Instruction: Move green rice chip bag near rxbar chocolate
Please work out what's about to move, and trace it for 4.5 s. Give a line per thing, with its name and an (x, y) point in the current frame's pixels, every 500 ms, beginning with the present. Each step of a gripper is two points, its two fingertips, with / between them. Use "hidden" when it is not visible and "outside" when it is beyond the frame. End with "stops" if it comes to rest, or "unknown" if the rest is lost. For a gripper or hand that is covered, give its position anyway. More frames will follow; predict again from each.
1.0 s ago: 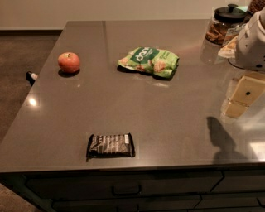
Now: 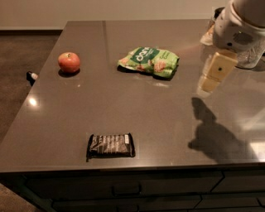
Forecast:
green rice chip bag: (149, 63) (149, 63) (149, 63) (149, 63) (149, 62) (149, 62) (152, 66) (151, 72) (142, 84) (142, 93)
robot gripper: (201, 94)/(202, 42) (181, 76)/(189, 34) (166, 72)/(178, 35) (157, 72)/(169, 38) (153, 70)/(161, 48) (153, 68)/(158, 58) (158, 69)/(162, 60) (159, 74)/(162, 65) (152, 85)/(155, 76) (151, 95)/(154, 85)

